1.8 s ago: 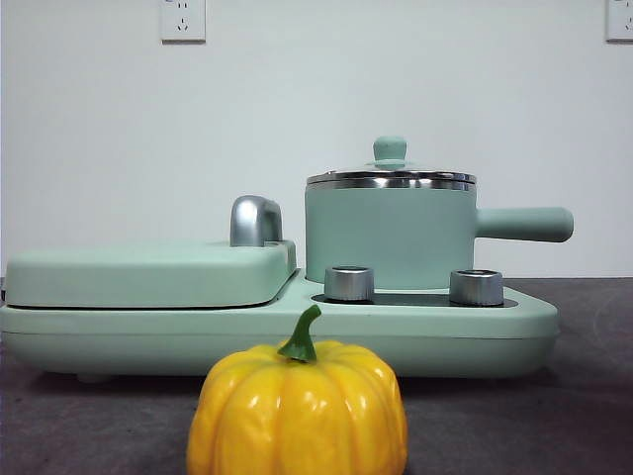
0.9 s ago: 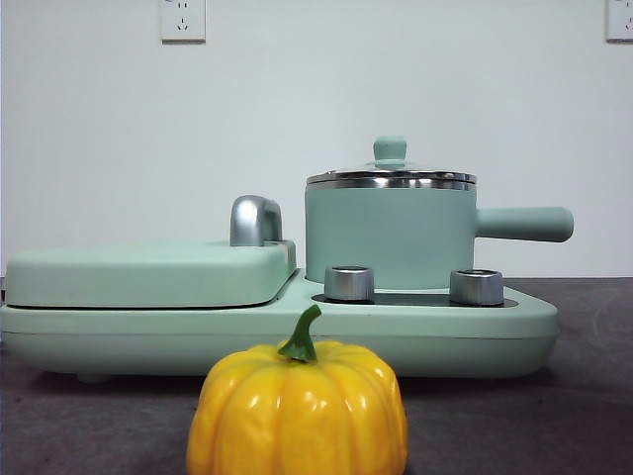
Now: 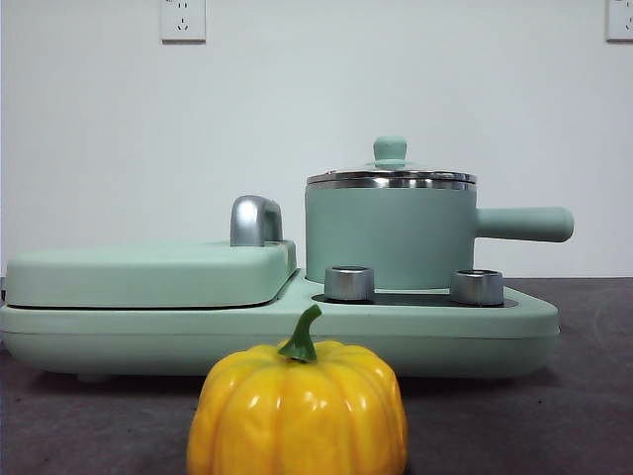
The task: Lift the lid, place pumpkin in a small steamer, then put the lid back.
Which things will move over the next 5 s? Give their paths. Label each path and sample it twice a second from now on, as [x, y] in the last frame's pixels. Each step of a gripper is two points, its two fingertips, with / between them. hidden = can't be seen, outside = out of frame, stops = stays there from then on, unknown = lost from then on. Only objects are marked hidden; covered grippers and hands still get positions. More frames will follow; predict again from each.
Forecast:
left gripper: outside [13, 43]/[9, 50] [60, 80]/[54, 87] [89, 74]/[69, 82] [141, 40]/[114, 52] [235, 27]/[204, 44] [328, 64]/[295, 81] [388, 102]/[354, 116] [412, 128]/[378, 139] [414, 143]/[386, 152] [410, 151]/[390, 157]
right gripper: outside outside [566, 57]/[573, 64] [538, 53]/[547, 61] [526, 51]/[545, 59] [522, 44]/[548, 52] [518, 38]/[545, 46] stops

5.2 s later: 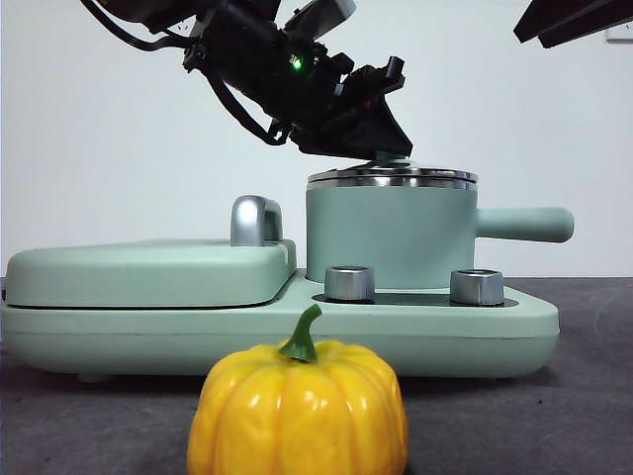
glass lid with green knob: [393, 164] [388, 115] [327, 66] [232, 83] [182, 87] [143, 83] [141, 72] [141, 73] stops
yellow toy pumpkin: [298, 412] [298, 412] [298, 412] [298, 412] [298, 412] [298, 412] [297, 412] [316, 412] [422, 340] [551, 173] [554, 52]
left gripper: [410, 151]/[391, 157] [405, 90]/[385, 98] [348, 36]/[327, 44] [254, 49]/[234, 54] [209, 57]/[188, 60] [173, 59]/[155, 59] [169, 47]/[152, 49] [169, 48]/[152, 50] [169, 50]/[152, 51] stops
right gripper: [517, 37]/[544, 45] [517, 37]/[544, 45] [517, 37]/[544, 45] [509, 36]/[532, 46] [453, 51]/[475, 75] [372, 175]/[384, 169] [309, 345]/[312, 286] [320, 455]/[332, 369] [426, 358]/[443, 299] [554, 144]/[580, 139] [529, 23]/[599, 29]

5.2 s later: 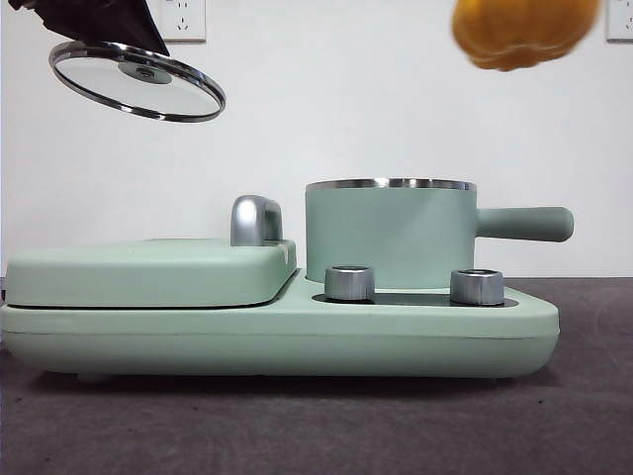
glass lid with green knob: [139, 77] [139, 77] [139, 77] [139, 77] [137, 80] [141, 81] [159, 78] [215, 60] [298, 77] [384, 108] [400, 149]
yellow toy pumpkin: [525, 18] [438, 82] [395, 154] hidden hidden hidden hidden hidden hidden hidden hidden
left gripper: [168, 54]/[151, 55] [168, 54]/[151, 55] [168, 54]/[151, 55] [168, 54]/[151, 55] [167, 58]/[150, 58] [170, 57]/[153, 58] [187, 50]/[168, 53] [240, 26]/[220, 32] [319, 46]/[299, 54] [402, 81]/[381, 91] [418, 127]/[398, 135]
right gripper: [485, 0]/[579, 0] [405, 68]/[482, 63] [365, 145]/[431, 138] [354, 220]/[410, 215] [342, 216]/[405, 217] [371, 142]/[437, 152] [440, 61]/[504, 78] [546, 53]/[614, 69] [592, 36]/[631, 55] [628, 27]/[631, 47] outside

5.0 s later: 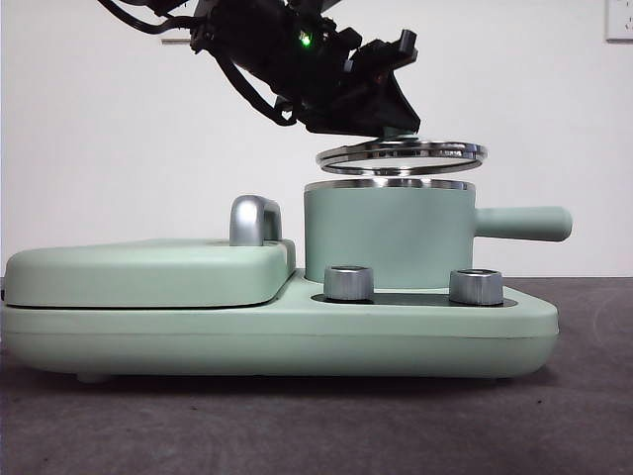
glass lid with green knob: [401, 148] [397, 156] [394, 160] [380, 138] [380, 133] [385, 137] [388, 157] [389, 163] stops
left gripper: [418, 127]/[399, 135] [415, 137]/[396, 144] [412, 142]/[393, 148] [397, 115]/[377, 123] [396, 109]/[376, 118] [401, 114]/[381, 123] [404, 136]/[384, 144] [407, 147]/[387, 154] [408, 149]/[388, 155] stops

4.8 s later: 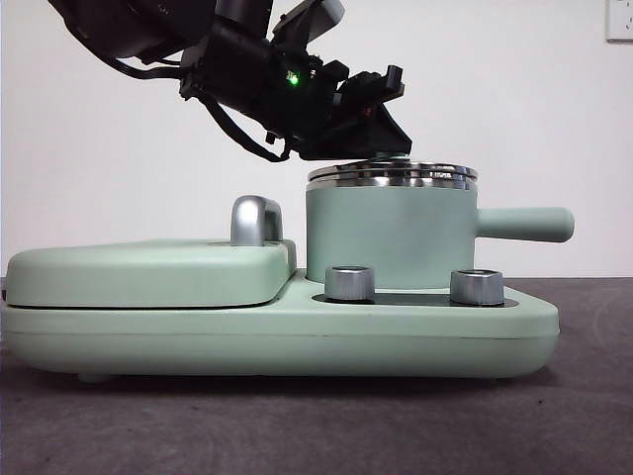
left gripper: [410, 149]/[391, 156] [409, 152]/[390, 158] [407, 152]/[383, 157] [379, 89]/[339, 109] [260, 89]/[213, 117] [141, 139]/[85, 171] [87, 137]/[28, 173] [66, 135]/[50, 148] [60, 132]/[54, 140] outside outside
right gripper: outside outside outside outside [626, 67]/[631, 94] [534, 112]/[578, 137] [464, 126]/[524, 152] [475, 129]/[493, 141] [481, 131]/[489, 139] stops

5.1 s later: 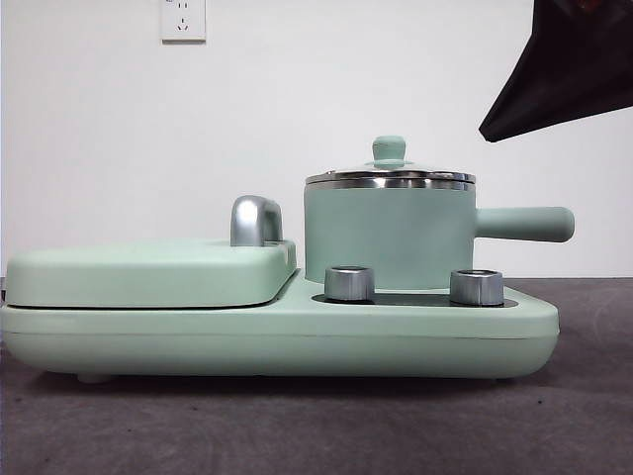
right gripper: [482, 132]/[490, 140] [482, 132]/[490, 140] [481, 131]/[489, 139] [480, 129]/[489, 138] [494, 102]/[502, 111] [603, 128]/[611, 137] outside outside outside outside outside

